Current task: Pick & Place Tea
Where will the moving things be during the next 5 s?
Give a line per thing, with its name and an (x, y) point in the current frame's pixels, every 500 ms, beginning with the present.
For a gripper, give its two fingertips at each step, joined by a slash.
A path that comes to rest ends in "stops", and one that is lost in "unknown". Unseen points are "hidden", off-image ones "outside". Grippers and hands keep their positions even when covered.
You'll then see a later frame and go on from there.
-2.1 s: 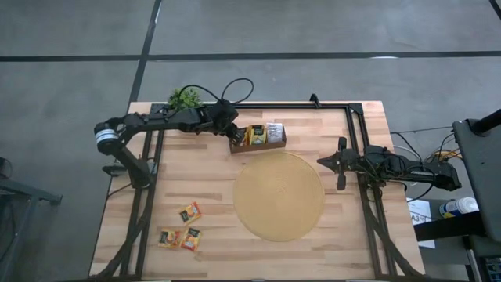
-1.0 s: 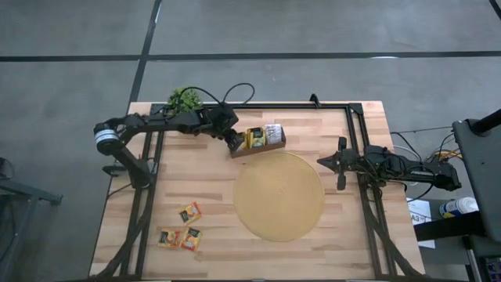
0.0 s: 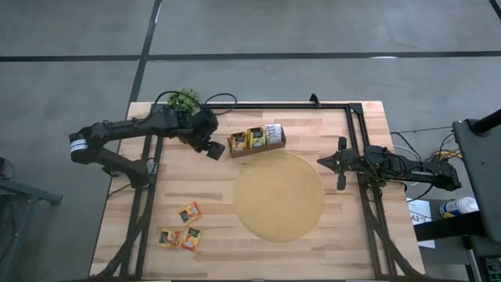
robot's left gripper: (213, 147)/(220, 151) (198, 168)/(207, 171) (191, 197)/(200, 200) (191, 210)/(192, 221) (189, 220)/(187, 230) (192, 225)/(189, 235) (194, 229)/(191, 239) (195, 232)/(193, 238) (194, 236)/(194, 237) (195, 238)/(195, 238) (201, 236)/(201, 236)

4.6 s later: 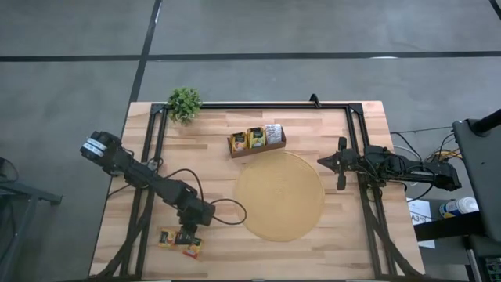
yellow and red tea packet: (193, 246) (200, 240) (208, 234) (209, 233) (209, 233) (208, 234) (207, 236) (207, 238) stops
robot's left gripper: (195, 238)/(195, 238) (201, 234)/(201, 234) (202, 227)/(202, 228) (207, 214)/(204, 225) (211, 215)/(208, 227) (212, 217)/(209, 228) (212, 220)/(209, 229) (207, 227)/(205, 234) (209, 230)/(208, 232) (210, 233)/(209, 236) (209, 236)/(208, 240)

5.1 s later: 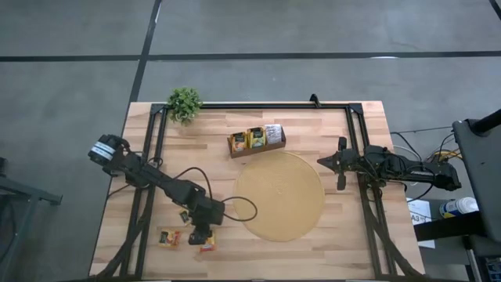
robot's left gripper: (209, 236)/(208, 241) (210, 243)/(207, 257) (216, 239)/(214, 255) (216, 236)/(215, 251) (219, 228)/(218, 239) (215, 227)/(215, 228) (222, 196)/(222, 196) (236, 160)/(236, 161) (241, 140)/(241, 140) (247, 141)/(247, 142) (245, 141)/(245, 142)

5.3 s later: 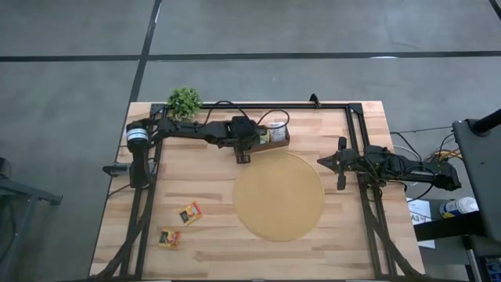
robot's left gripper: (250, 138)/(250, 140) (247, 132)/(248, 143) (248, 127)/(250, 142) (251, 133)/(252, 149) (251, 131)/(251, 147) (242, 120)/(245, 134) (234, 120)/(240, 129) (234, 121)/(240, 127) (235, 125)/(239, 129) (238, 127)/(238, 127) (242, 128)/(242, 128)

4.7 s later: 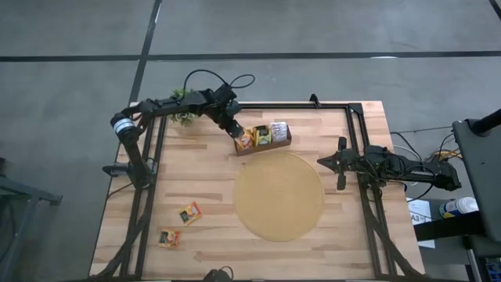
robot's left gripper: (239, 129)/(239, 129) (242, 126)/(242, 126) (243, 130)/(243, 130) (241, 127)/(241, 127) (223, 136)/(223, 136) (198, 159)/(198, 159) (189, 182)/(189, 182) (190, 197)/(190, 197) (183, 222)/(183, 222) (190, 235)/(191, 236) (184, 233)/(193, 237)

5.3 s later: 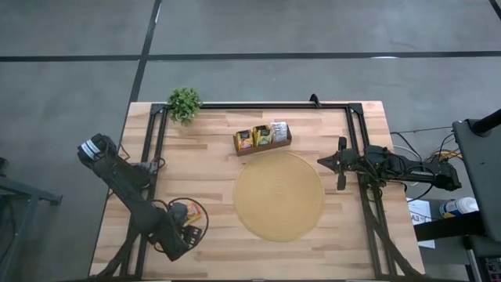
robot's left gripper: (181, 233)/(192, 237) (169, 241)/(181, 244) (172, 242)/(183, 245) (175, 244)/(176, 244) (173, 216)/(173, 216) (204, 174)/(204, 174) (232, 146)/(232, 147) (247, 134)/(247, 135) (248, 136)/(248, 136) (246, 135)/(247, 136) (245, 131)/(248, 139)

